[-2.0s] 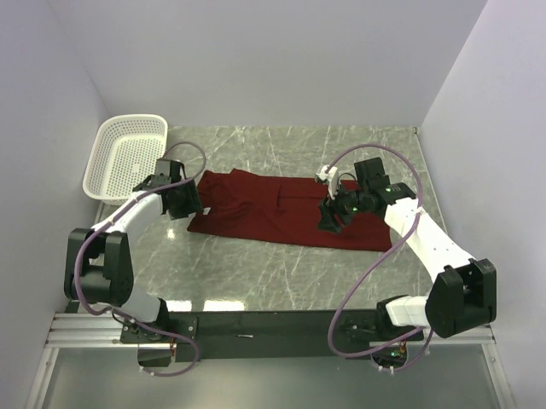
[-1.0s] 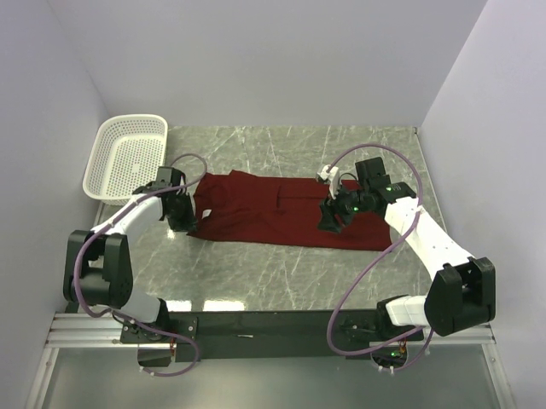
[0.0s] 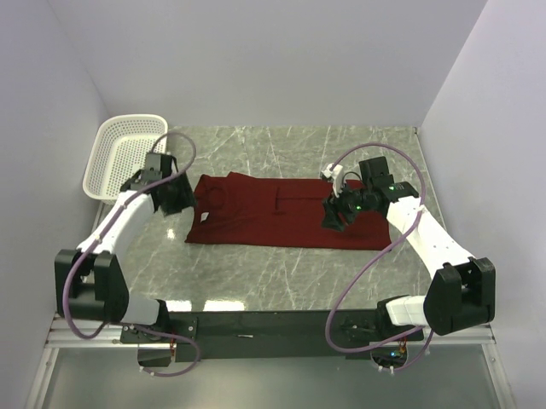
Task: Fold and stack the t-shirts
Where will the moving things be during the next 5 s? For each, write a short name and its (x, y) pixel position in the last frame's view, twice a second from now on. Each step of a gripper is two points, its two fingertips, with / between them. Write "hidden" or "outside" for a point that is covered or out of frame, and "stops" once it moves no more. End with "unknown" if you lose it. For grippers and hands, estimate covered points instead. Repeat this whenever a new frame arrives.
dark red t-shirt: (288, 213) (288, 213) (288, 213) (285, 210) (282, 199) (282, 199) (283, 204) (285, 239) (287, 244) stops
robot's left gripper: (181, 210)/(196, 204) (205, 190)/(211, 187) (206, 183)/(210, 181) (210, 172)/(210, 172) (222, 139)/(233, 127) (175, 117)/(198, 103) (157, 189)/(181, 175) (178, 240)/(192, 220) (195, 249)/(206, 231) (204, 227)/(212, 215) (189, 225)/(200, 212)
robot's right gripper: (321, 225)/(329, 212) (323, 224)/(331, 211) (324, 223)/(331, 211) (324, 223)/(332, 210) (325, 230)/(331, 216) (305, 250)/(309, 234) (312, 240)/(313, 236) (293, 280)/(293, 280) (281, 239)/(287, 216) (282, 203)/(298, 191) (273, 192)/(290, 187)

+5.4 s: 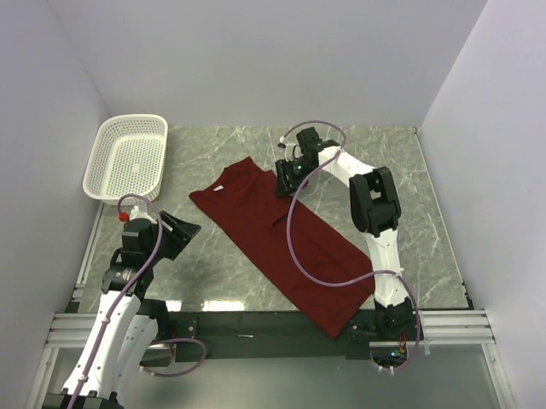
dark red t-shirt: (288, 244) (301, 235) (315, 226) (326, 218) (326, 218) (315, 218) (292, 217) stops
robot's left gripper: (188, 239)/(198, 227) (190, 242)/(200, 230) (200, 238)/(211, 225) (258, 230)/(271, 222) (285, 212)/(291, 209) (273, 211)/(273, 211) (240, 207)/(257, 200) (188, 180)/(215, 173) (181, 217)/(203, 207) stops
robot's right gripper: (276, 197)/(284, 195) (292, 190)/(292, 190) (337, 167)/(352, 173) (343, 182)/(363, 177) (350, 195)/(367, 191) (350, 195)/(366, 191) (342, 189)/(358, 188) (324, 163)/(338, 170) (322, 163)/(330, 170) (328, 162)/(329, 164) (325, 160)/(325, 160)

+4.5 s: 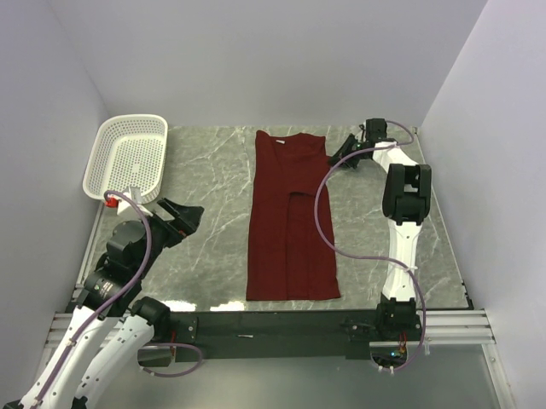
robot's left gripper: (180, 219)/(201, 207) (180, 220)/(200, 207) (180, 220)/(200, 207) (207, 225)/(227, 217) (232, 244)/(248, 240) (229, 252)/(244, 247) (229, 251)/(246, 246) (230, 255)/(249, 251) (234, 293)/(247, 286) (242, 302)/(253, 298) (245, 295)/(253, 292)
robot's right gripper: (328, 162)/(329, 164) (325, 160)/(325, 160) (266, 159)/(276, 158) (309, 191)/(320, 178) (310, 166)/(310, 166) (307, 178)/(307, 178) (306, 181)/(307, 182) (327, 222)/(327, 200) (338, 292)/(329, 263) (336, 293)/(328, 268) (336, 296)/(326, 275)

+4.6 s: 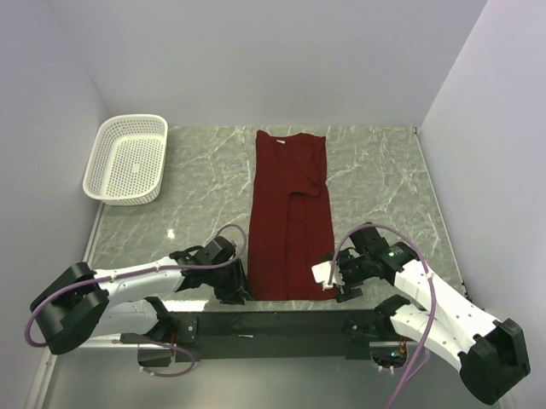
dark red t-shirt: (292, 217) (292, 217) (292, 217) (292, 217) (292, 217) (292, 217) (292, 217) (292, 217) (291, 213) (292, 199) (291, 188)
robot's left gripper: (243, 302)/(253, 297) (246, 295)/(252, 292) (248, 293)/(248, 293) (250, 293)/(250, 293) (253, 293)/(253, 292) (254, 291)/(254, 291) (254, 291)/(254, 291) (257, 289)/(257, 289) (264, 280)/(265, 280) (265, 222)/(265, 222) (256, 194)/(256, 194)
robot's right gripper: (336, 293)/(327, 269) (335, 296)/(326, 275) (334, 294)/(327, 279) (333, 306)/(325, 291) (330, 309)/(324, 294) (329, 304)/(323, 288) (325, 298)/(322, 290) (322, 292)/(322, 292) (322, 279)/(322, 279) (325, 232)/(325, 232) (317, 193)/(317, 193)

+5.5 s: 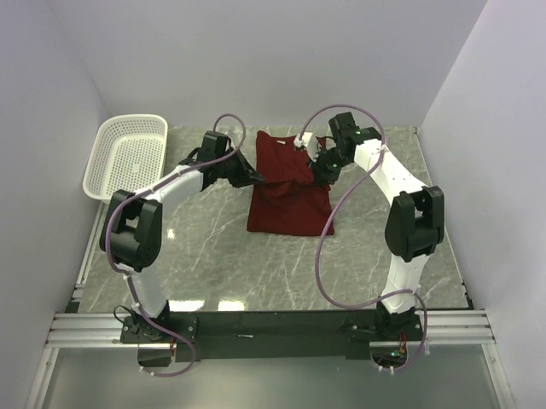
robot's left gripper: (262, 179)/(262, 179) (259, 182)/(259, 182) (260, 175)/(260, 175) (259, 174)/(259, 174) (258, 174)/(258, 174) (251, 185)/(251, 185) (253, 204)/(253, 204) (255, 185)/(255, 185) (255, 179)/(255, 179) (255, 176)/(257, 174) (238, 167)/(251, 157)
robot's right gripper: (316, 184)/(316, 184) (318, 182)/(318, 182) (320, 176)/(320, 176) (321, 172)/(321, 172) (320, 173)/(320, 173) (325, 192)/(325, 192) (329, 216)/(329, 216) (324, 195)/(324, 195) (321, 184)/(321, 184) (319, 180)/(320, 179) (318, 182)/(334, 169)

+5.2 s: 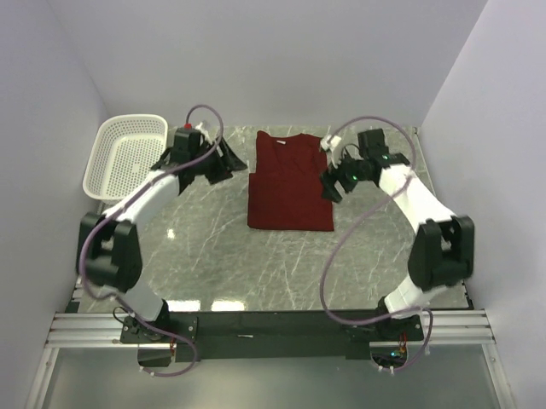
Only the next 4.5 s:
dark red t-shirt: (291, 182) (291, 182) (291, 182) (291, 182) (291, 182) (292, 189) (294, 208) (297, 226) (297, 226) (296, 213)
robot's left gripper: (233, 175)/(246, 167) (234, 231)/(247, 224) (245, 227)/(255, 221) (248, 225)/(254, 220) (249, 223)/(255, 219) (250, 224)/(254, 222) (252, 225)/(252, 225) (256, 268)/(256, 268) (257, 244)/(257, 244) (260, 190)/(260, 190)
robot's right gripper: (321, 197)/(334, 179) (321, 212)/(327, 197) (327, 236)/(330, 215) (324, 241)/(322, 222) (324, 238)/(324, 222) (324, 231)/(324, 222) (324, 231)/(324, 229) (338, 271)/(338, 271) (334, 258)/(334, 258) (330, 193)/(330, 193)

